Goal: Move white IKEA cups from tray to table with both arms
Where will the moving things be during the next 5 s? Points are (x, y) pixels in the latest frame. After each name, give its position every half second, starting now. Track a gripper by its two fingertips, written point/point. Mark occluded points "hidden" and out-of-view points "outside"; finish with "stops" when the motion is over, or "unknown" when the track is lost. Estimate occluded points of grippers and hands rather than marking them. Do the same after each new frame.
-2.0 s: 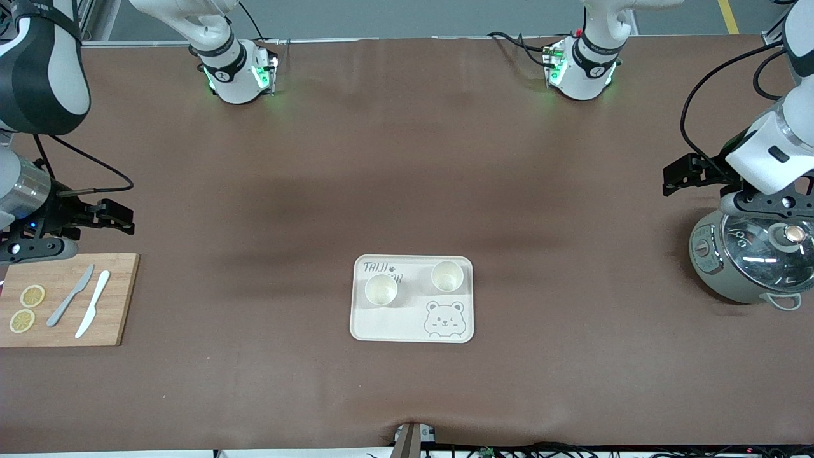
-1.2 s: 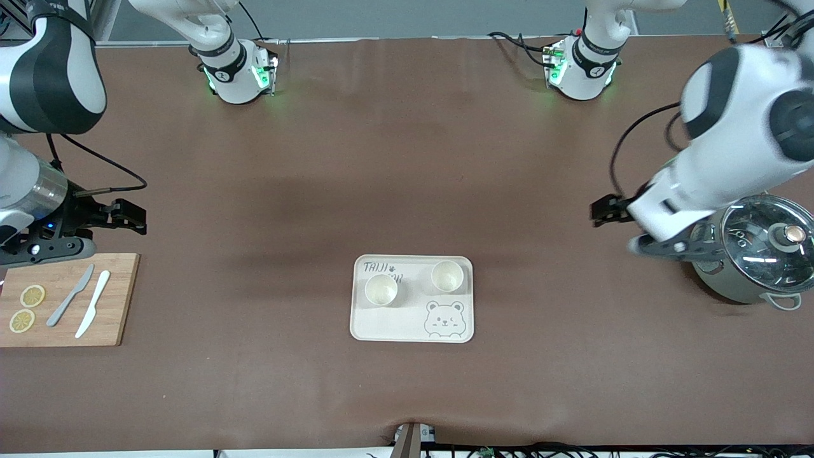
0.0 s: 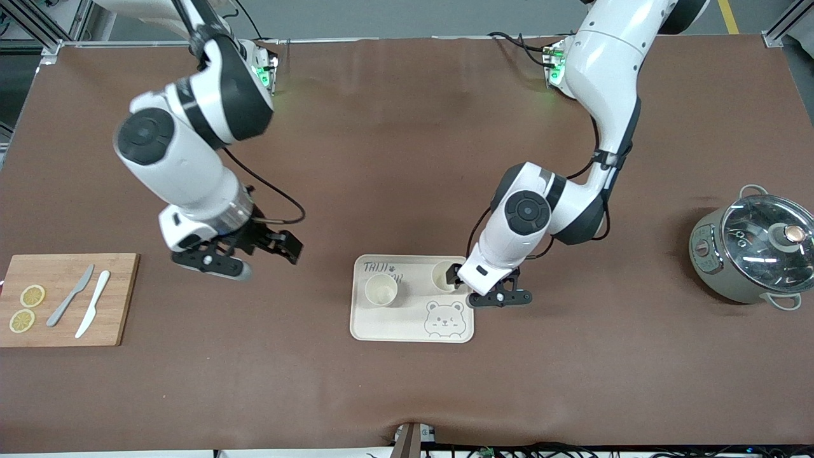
white cup: (382, 290) (382, 290) (382, 290) (382, 290) (382, 290) (382, 290) (382, 290) (380, 289) (378, 288) (375, 288) (361, 292)
white cup: (446, 276) (446, 276) (446, 276) (446, 276) (446, 276) (446, 276) (446, 276) (451, 274) (459, 270) (472, 261) (526, 228)
robot's left gripper: (456, 286)/(493, 284) (455, 287)/(490, 283) (444, 278)/(478, 274) (446, 275)/(480, 270) (449, 276)/(483, 271) (448, 276)/(482, 270) (446, 275)/(480, 269) (458, 277)/(467, 275) (463, 277)/(464, 277) (486, 260)/(487, 260) (538, 229)/(540, 228)
robot's right gripper: (257, 252)/(297, 261) (323, 270)/(359, 276) (335, 270)/(371, 275) (345, 271)/(380, 275) (348, 275)/(382, 279) (349, 280)/(383, 283) (347, 282)/(381, 284) (348, 283)/(379, 285) (361, 287)/(366, 287) (361, 289)/(364, 289) (351, 293)/(353, 293)

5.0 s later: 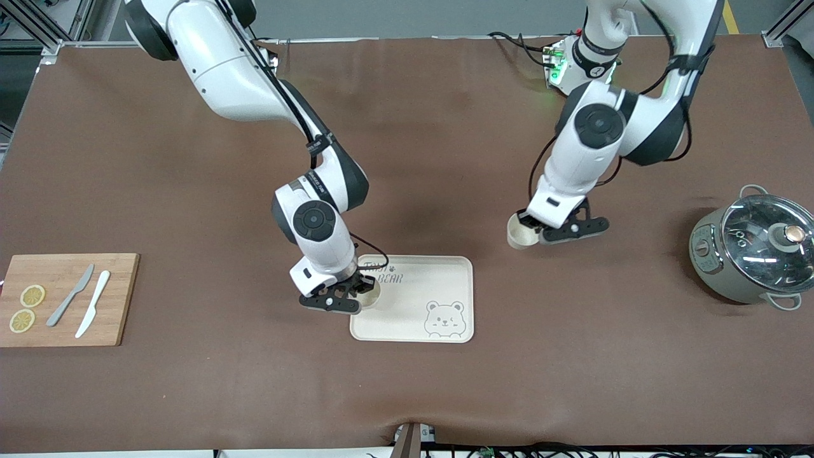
white cup: (365, 291) (316, 299) (237, 293) (191, 292) (198, 294) (199, 296) stops
white cup: (523, 230) (556, 207) (583, 196) (599, 194) (595, 196) (589, 201) (591, 210) (595, 217) (607, 222) stops
robot's left gripper: (535, 231)/(536, 230) (568, 207)/(569, 207) (601, 195)/(603, 195) (613, 196)/(615, 196) (609, 197)/(610, 197) (603, 205)/(604, 205) (603, 213)/(604, 213) (606, 219)/(607, 219) (621, 225)/(622, 225) (616, 226)/(628, 227) (612, 223)/(645, 227)
robot's right gripper: (352, 293)/(355, 293) (300, 303)/(303, 302) (220, 302)/(223, 301) (171, 300)/(174, 299) (185, 301)/(188, 300) (186, 304)/(189, 303) (188, 305)/(191, 304) (189, 305)/(192, 304) (179, 308)/(200, 301) (156, 306)/(192, 293) (103, 258)/(147, 246)

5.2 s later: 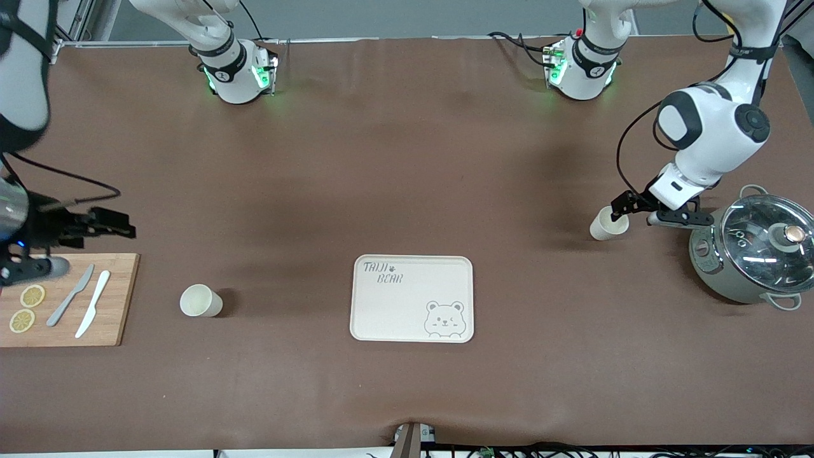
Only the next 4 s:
robot's left gripper: (614, 220)/(647, 223) (639, 217)/(677, 217) (638, 221)/(679, 220) (627, 221)/(671, 222) (632, 221)/(678, 223) (630, 225)/(677, 228) (671, 189)/(723, 191) (672, 178)/(725, 181) (683, 180)/(741, 184)
robot's right gripper: (86, 243)/(133, 233) (67, 222)/(116, 218) (99, 232)/(142, 230) (88, 224)/(132, 223) (90, 224)/(133, 222) (88, 224)/(132, 222) (83, 219)/(128, 217) (78, 217)/(123, 216) (76, 216)/(122, 215)

